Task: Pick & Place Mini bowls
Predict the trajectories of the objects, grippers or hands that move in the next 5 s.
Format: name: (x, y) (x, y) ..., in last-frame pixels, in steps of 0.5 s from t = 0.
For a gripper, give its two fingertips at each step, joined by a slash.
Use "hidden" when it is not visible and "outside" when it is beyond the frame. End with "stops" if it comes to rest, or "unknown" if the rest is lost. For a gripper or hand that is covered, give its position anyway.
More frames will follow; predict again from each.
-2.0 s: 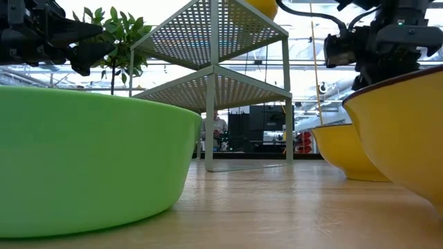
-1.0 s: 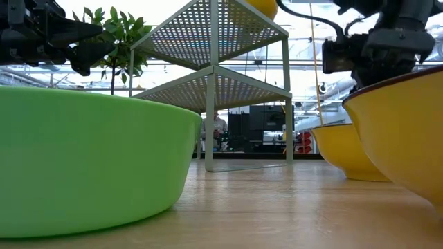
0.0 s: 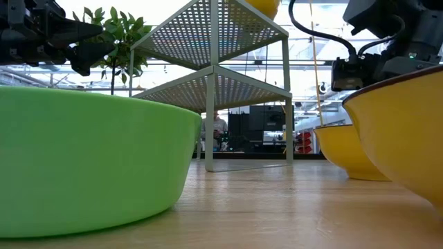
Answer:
yellow bowl with dark rim: (404, 134) (404, 134) (404, 134) (404, 134) (404, 134) (404, 134) (404, 134) (404, 134) (396, 139) (385, 143) (382, 144)
robot's right gripper: (365, 153)/(362, 155) (362, 153)/(360, 155) (352, 98)/(348, 107) outside outside outside outside outside outside outside outside

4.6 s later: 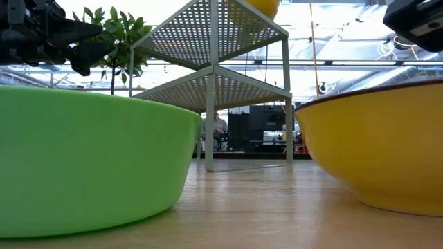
yellow bowl with dark rim: (382, 144) (382, 144) (382, 144) (382, 144) (382, 144) (382, 144) (389, 143) (388, 120) (381, 62) (378, 22) hidden
robot's right gripper: outside outside (357, 6)/(338, 22) (329, 73)/(316, 78) (349, 121)/(333, 121) (359, 140)/(343, 139) (349, 136)/(348, 136) (346, 115)/(346, 116) (329, 22)/(329, 22) outside outside

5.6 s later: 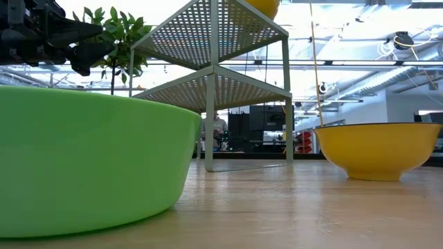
robot's right gripper: outside outside outside outside outside outside outside outside outside outside (259, 3)/(259, 3)

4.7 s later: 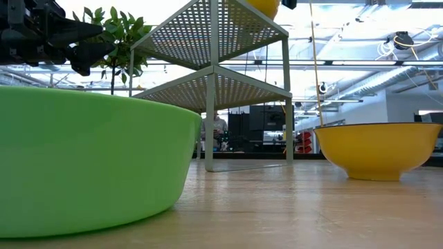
robot's right gripper: outside (259, 5)/(259, 5) (259, 6)/(259, 6) (257, 9)/(257, 9) (255, 7)/(255, 9) (250, 2)/(251, 7) outside outside outside outside outside

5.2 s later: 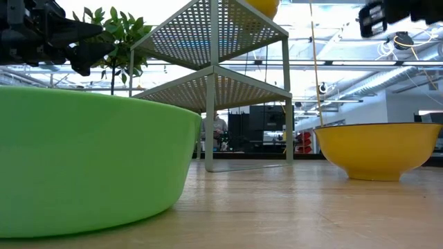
robot's right gripper: outside (367, 30)/(349, 42) (358, 99)/(343, 102) (348, 120)/(338, 120) (353, 126)/(344, 126) (357, 126)/(347, 126) (361, 127)/(350, 128) (360, 127)/(350, 128) (354, 130)/(344, 131) (348, 129)/(340, 131) (350, 142)/(342, 143)

